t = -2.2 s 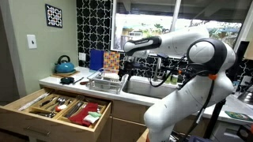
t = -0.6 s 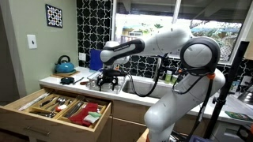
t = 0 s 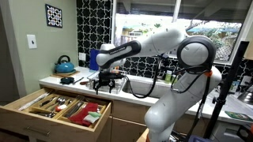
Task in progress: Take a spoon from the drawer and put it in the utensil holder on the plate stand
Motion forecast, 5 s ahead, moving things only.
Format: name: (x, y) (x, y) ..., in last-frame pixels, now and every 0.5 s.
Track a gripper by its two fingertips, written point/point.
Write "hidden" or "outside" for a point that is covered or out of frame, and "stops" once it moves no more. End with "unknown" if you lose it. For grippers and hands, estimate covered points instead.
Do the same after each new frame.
gripper: (110, 93)/(98, 94) (94, 101)/(82, 101) (93, 100)/(82, 99) (91, 100)/(81, 98) (84, 106)/(74, 103) (81, 108)/(73, 105) (77, 108)/(75, 107) (75, 106)/(74, 106) (75, 102)/(75, 102) (81, 104)/(81, 104) (87, 108)/(85, 108)

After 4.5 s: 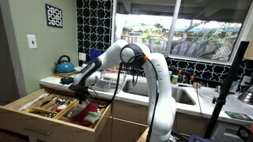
gripper: (81, 104)/(80, 104) (86, 108)/(85, 108) (91, 108)/(84, 106) (92, 97)/(82, 95) (88, 102)/(78, 100) (85, 103)/(75, 101) (82, 104)/(73, 102) (77, 109)/(71, 107) (76, 111)/(70, 110) stops

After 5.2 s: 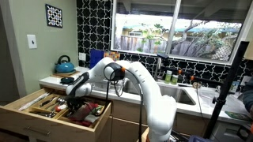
gripper: (73, 112)/(71, 112) (72, 112)/(71, 111) (71, 110)/(70, 109) (72, 108)/(71, 108) (68, 111)/(67, 110) (64, 113)/(63, 113) (72, 108)/(70, 107) (76, 109)/(73, 109) (76, 111)/(73, 111) stops

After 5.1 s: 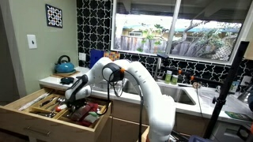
gripper: (75, 112)/(71, 111) (73, 111)/(72, 111) (73, 110)/(72, 110) (71, 107)/(70, 107) (73, 107)/(72, 107) (76, 108)/(73, 108) (77, 110)/(72, 110) (75, 110)/(71, 110) stops

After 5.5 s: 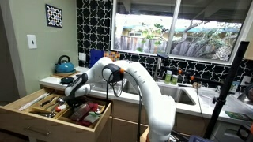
metal spoon: (74, 110) (73, 109) (73, 108) (74, 102) (76, 98) (78, 95) (82, 89) (89, 79) (94, 76) (95, 78) (94, 80)
gripper: (73, 110)/(72, 110) (73, 109)/(73, 109) (75, 105)/(75, 105) (75, 101)/(75, 101) (79, 92)/(78, 92) (79, 93)/(78, 93) (83, 83)/(83, 83) (89, 70)/(88, 70) (93, 63)/(92, 63) (97, 65)/(96, 66) (96, 68)/(96, 68)

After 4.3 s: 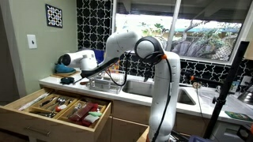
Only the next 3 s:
gripper: (96, 64)/(95, 65) (97, 67)/(96, 67) (95, 69)/(95, 69) (96, 70)/(93, 71) (98, 67)/(89, 70) (99, 66)/(89, 68) (101, 68)/(92, 69)

